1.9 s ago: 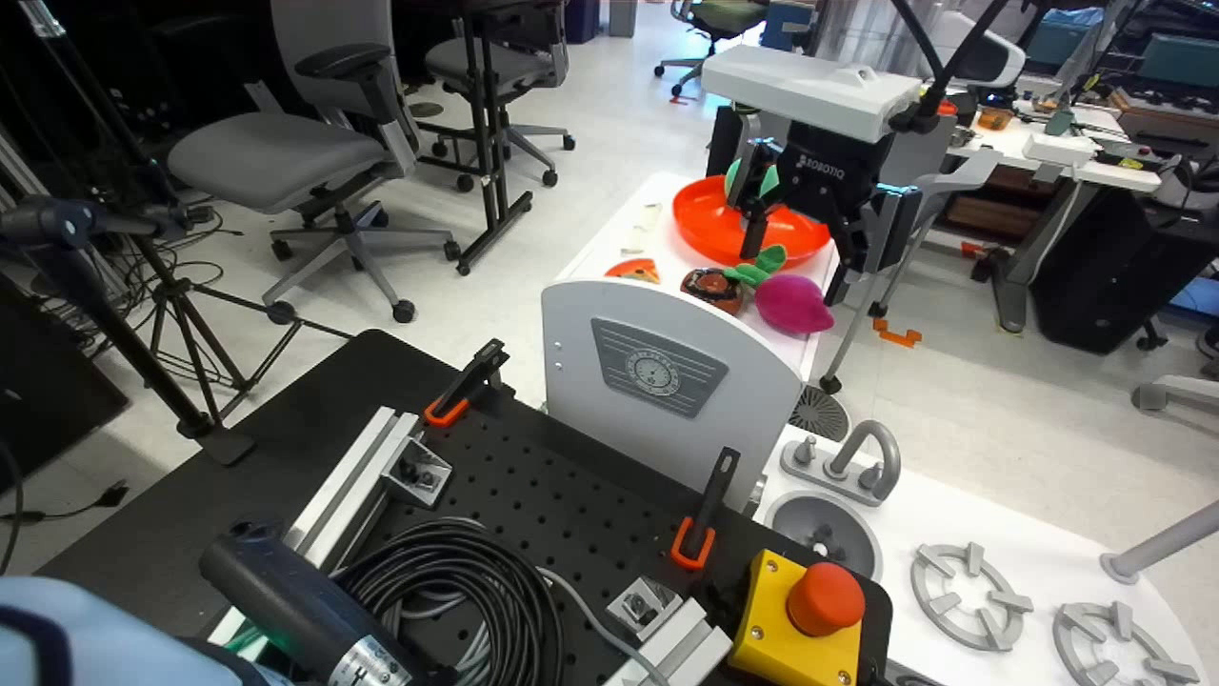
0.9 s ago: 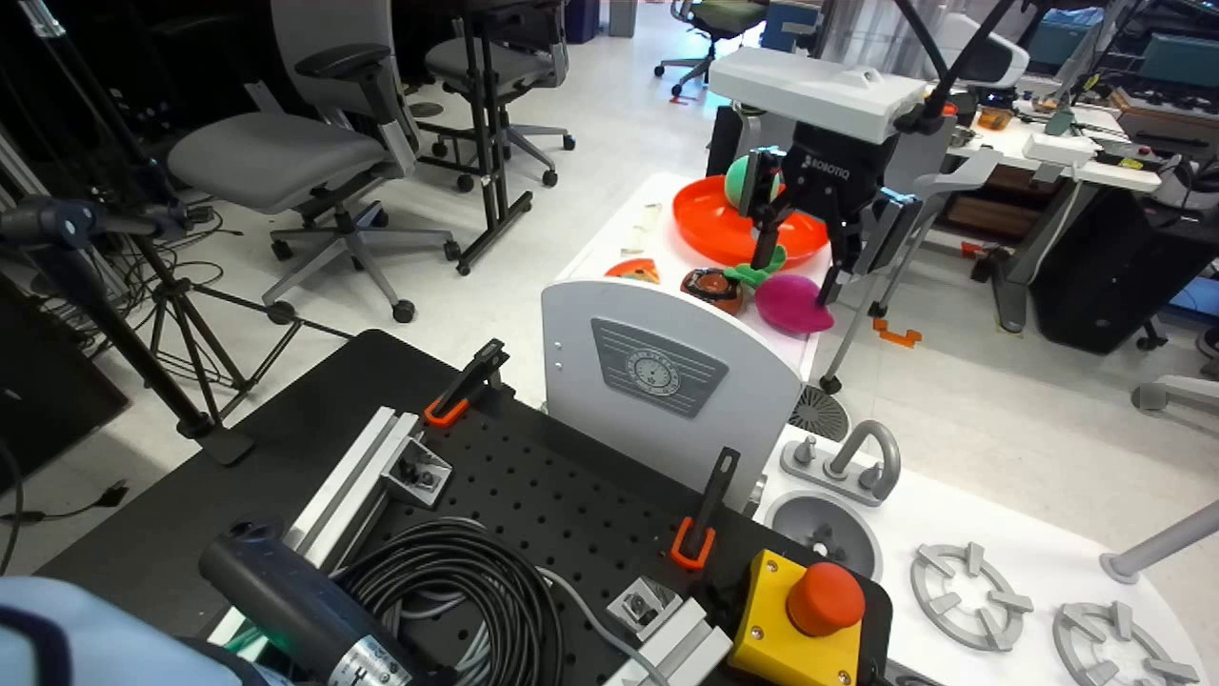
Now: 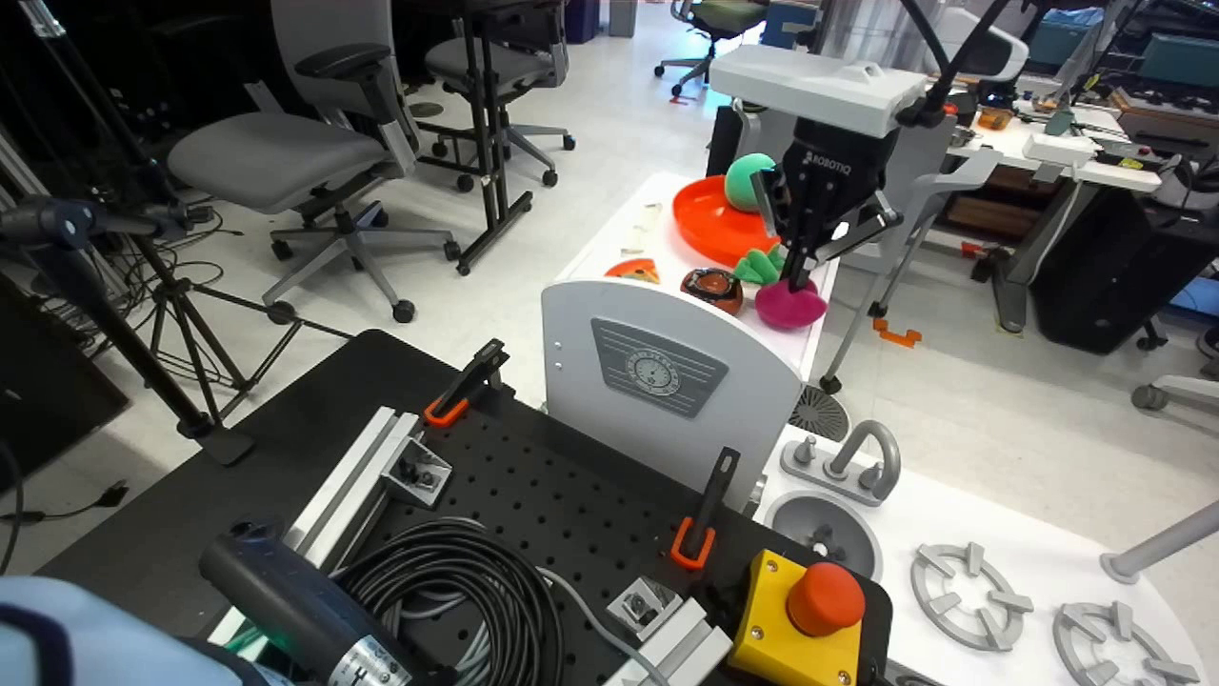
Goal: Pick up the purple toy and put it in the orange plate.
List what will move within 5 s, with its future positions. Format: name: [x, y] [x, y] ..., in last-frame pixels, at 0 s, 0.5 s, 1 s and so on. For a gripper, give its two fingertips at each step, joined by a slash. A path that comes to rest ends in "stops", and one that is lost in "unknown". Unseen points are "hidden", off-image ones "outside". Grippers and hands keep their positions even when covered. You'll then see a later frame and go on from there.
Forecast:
purple plush beet with green leaves: [783, 293] [765, 286] [762, 284] [759, 285] [749, 288] [745, 283] [746, 270] [743, 262] [733, 254] stops
gripper: [792, 289]/[789, 288] [776, 281]/[773, 280] [772, 279]/[769, 278] [772, 278]/[769, 277] [761, 283]/[759, 282] [758, 278]/[755, 277] [759, 265]/[757, 264] [757, 257]/[755, 256] [746, 249]/[744, 248] stops

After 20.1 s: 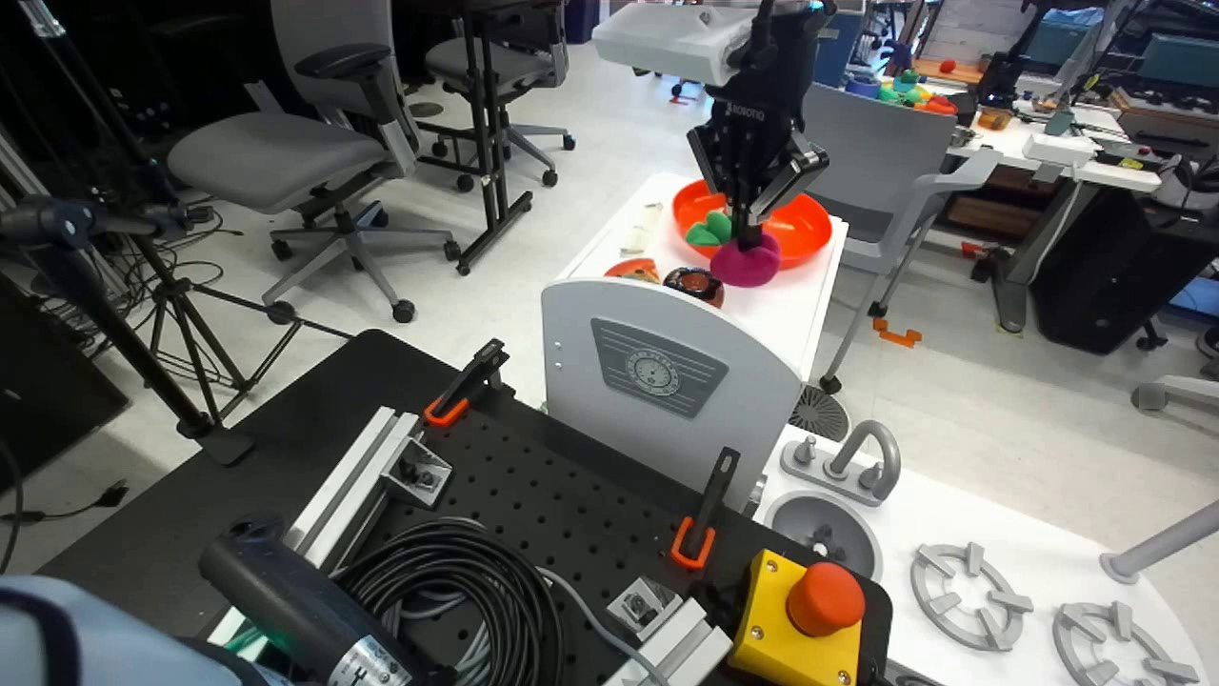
purple plush beet with green leaves: [733, 252] [733, 252] [733, 252] [733, 252] [733, 252] [735, 252] [739, 248] [743, 244] [748, 246] [766, 235] [801, 186]
gripper: [747, 246]/[745, 245] [747, 246]/[745, 245] [747, 246]/[745, 245] [747, 246]/[745, 245] [748, 246]/[745, 245] [749, 247]/[747, 246] [750, 244]/[748, 243] [755, 240]/[753, 239] [759, 242]/[757, 240] [778, 233]/[776, 232] [817, 181]/[815, 179]

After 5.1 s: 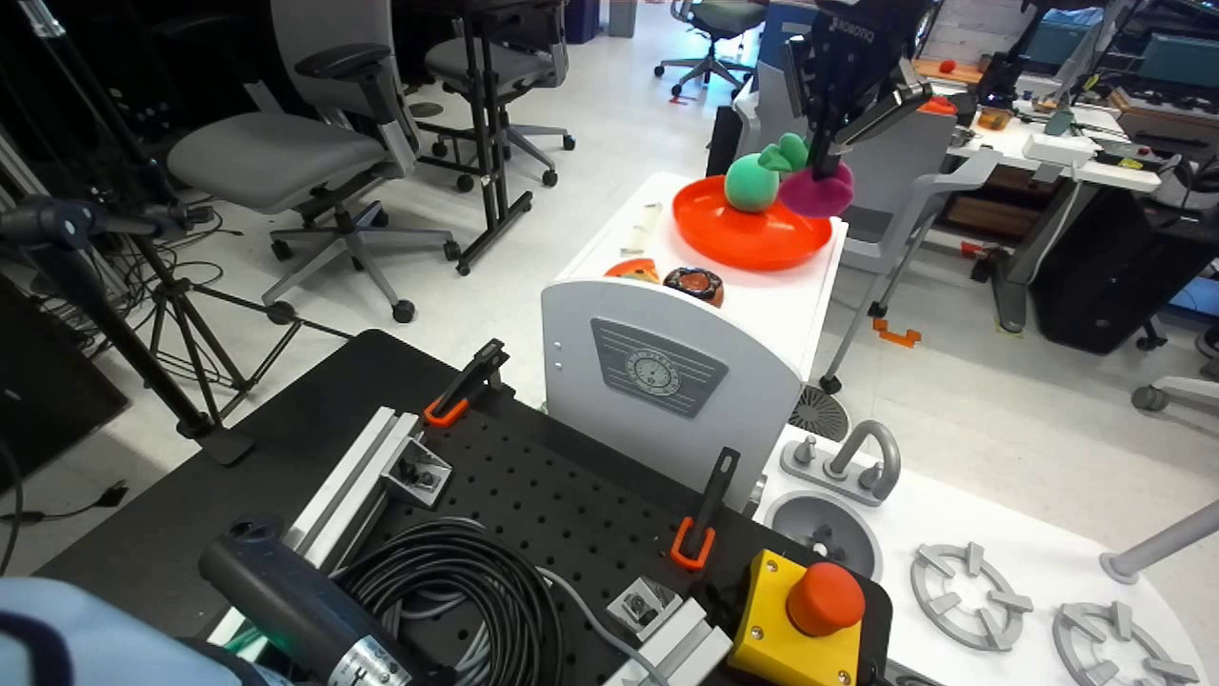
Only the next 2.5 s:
purple plush beet with green leaves: [806, 179] [810, 172] [810, 167] [785, 229] stops
gripper: [820, 177]/[818, 176] [823, 173]/[821, 172] [826, 161]/[824, 160] [837, 168]/[809, 153] [860, 167]/[798, 134] [862, 167]/[797, 133]

